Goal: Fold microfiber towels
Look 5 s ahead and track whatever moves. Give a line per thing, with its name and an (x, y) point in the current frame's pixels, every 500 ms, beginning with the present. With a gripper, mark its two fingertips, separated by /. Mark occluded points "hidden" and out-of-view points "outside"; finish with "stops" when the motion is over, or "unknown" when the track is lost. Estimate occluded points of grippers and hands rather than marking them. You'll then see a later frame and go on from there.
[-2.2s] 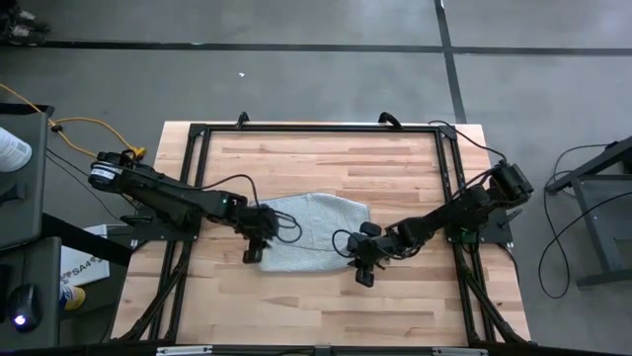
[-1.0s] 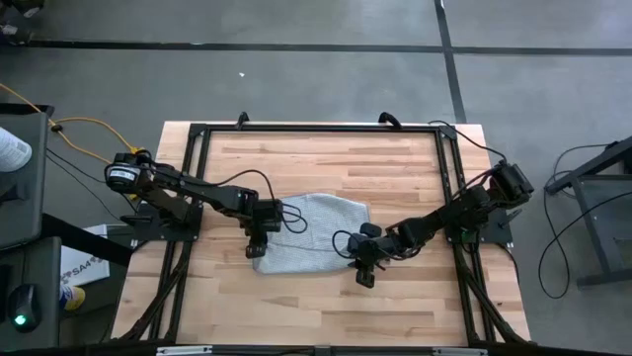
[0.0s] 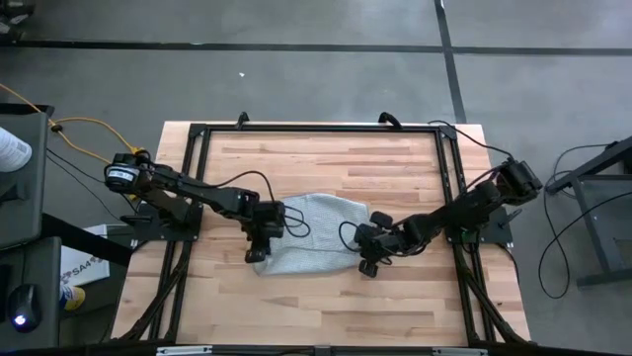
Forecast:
light blue microfiber towel: (310, 234) (311, 238) (313, 246) (313, 248) (313, 249) (313, 249) (314, 245) (315, 238) (317, 228) (320, 218) (320, 218)
robot's left gripper: (269, 254)/(269, 254) (271, 280)/(271, 280) (263, 292)/(263, 292) (262, 294)/(260, 298) (262, 287)/(261, 292) (275, 244)/(274, 248) (274, 216)/(275, 220) (275, 211)/(275, 215) (275, 200)/(275, 204) (280, 194)/(280, 197) (288, 201)/(288, 205)
robot's right gripper: (356, 248)/(358, 242) (357, 245)/(359, 239) (356, 251)/(358, 245) (355, 253)/(357, 247) (354, 247)/(356, 242) (347, 230)/(350, 225) (343, 214)/(346, 209) (342, 207)/(345, 203) (351, 194)/(354, 190) (354, 185)/(358, 181) (343, 182)/(347, 177)

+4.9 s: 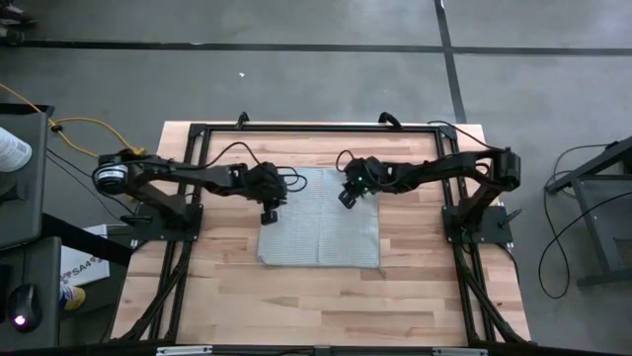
robot's left gripper: (286, 199)/(287, 203) (297, 208)/(298, 212) (305, 216)/(307, 220) (312, 243)/(311, 247) (310, 247)/(308, 251) (319, 244)/(318, 249) (320, 242)/(321, 247) (324, 250)/(324, 253) (325, 249)/(327, 253) (324, 255)/(325, 259) (302, 234)/(303, 238)
robot's right gripper: (344, 184)/(347, 179) (338, 175)/(342, 171) (336, 176)/(340, 173) (338, 186)/(340, 180) (340, 186)/(339, 180) (327, 181)/(328, 177) (328, 179)/(331, 173) (327, 179)/(330, 173) (326, 183)/(329, 177) (325, 183)/(328, 177) (340, 191)/(342, 184)

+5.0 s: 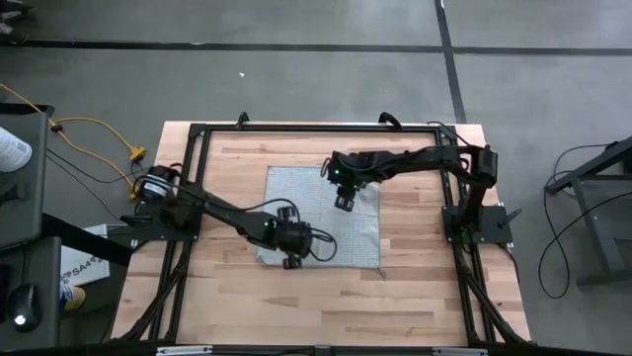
robot's left gripper: (302, 234)/(303, 238) (282, 226)/(282, 230) (273, 223)/(273, 227) (273, 219)/(273, 223) (268, 217)/(268, 220) (269, 218)/(268, 221) (270, 217)/(269, 221) (270, 210)/(270, 214) stops
robot's right gripper: (340, 191)/(342, 184) (347, 198)/(349, 191) (358, 208)/(361, 201) (367, 214)/(369, 208) (368, 217)/(370, 210) (369, 219)/(370, 212) stops

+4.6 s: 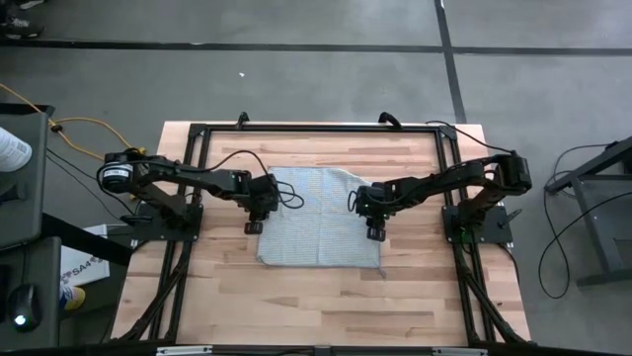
light blue microfiber towel: (319, 219) (320, 218) (320, 212) (320, 204) (320, 195) (318, 214) (315, 250) (323, 221) (326, 196) stops
robot's left gripper: (268, 213)/(268, 217) (267, 215)/(267, 215) (265, 214)/(265, 214) (268, 198)/(268, 198) (269, 180)/(269, 180) (269, 183)/(269, 183) (263, 231)/(263, 231) (267, 193)/(267, 194) (272, 185)/(272, 188) (280, 191)/(280, 195) (284, 187)/(285, 190)
robot's right gripper: (368, 221)/(369, 214) (368, 219)/(368, 215) (370, 214)/(370, 214) (369, 202)/(369, 202) (368, 190)/(368, 190) (372, 188)/(372, 188) (369, 233)/(369, 233) (379, 199)/(379, 198) (370, 199)/(375, 189) (365, 202)/(370, 194) (374, 200)/(378, 194)

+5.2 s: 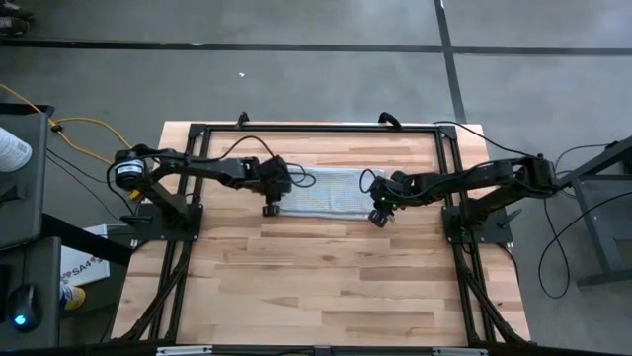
light blue microfiber towel: (329, 193) (329, 194) (327, 202) (326, 220) stops
robot's left gripper: (285, 192)/(285, 195) (276, 199)/(276, 202) (273, 210)/(273, 213) (271, 238)/(271, 241) (278, 254)/(278, 257) (279, 249)/(279, 249) (275, 249)/(275, 249) (285, 256)/(285, 256) (297, 255)/(297, 255) (296, 258)/(296, 258) (302, 242)/(301, 242)
robot's right gripper: (375, 203)/(377, 199) (375, 205)/(375, 205) (371, 217)/(371, 217) (373, 236)/(373, 236) (373, 226)/(373, 226) (371, 220)/(371, 220) (370, 220)/(370, 220) (368, 206)/(368, 206) (360, 214)/(360, 214) (363, 216)/(363, 216) (369, 201)/(369, 201)

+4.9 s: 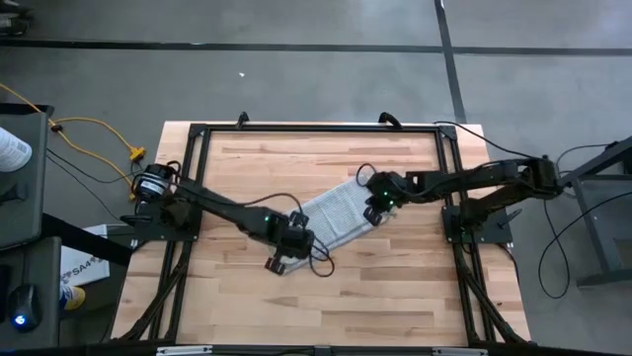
light blue microfiber towel: (326, 223) (326, 223) (326, 223) (326, 223) (326, 225) (330, 230) (333, 234) (328, 233) stops
robot's left gripper: (299, 245)/(299, 246) (298, 233)/(297, 234) (292, 228)/(292, 229) (283, 233)/(283, 234) (285, 239)/(285, 239) (296, 257)/(295, 258) (306, 260)/(305, 260) (305, 266)/(305, 266) (306, 273)/(306, 273) (313, 274)/(313, 274) (319, 272)/(319, 272)
robot's right gripper: (366, 203)/(366, 203) (370, 207)/(370, 207) (367, 210)/(367, 210) (369, 209)/(369, 209) (368, 208)/(368, 208) (366, 200)/(366, 200) (361, 199)/(361, 199) (345, 191)/(345, 191) (333, 184)/(333, 184) stops

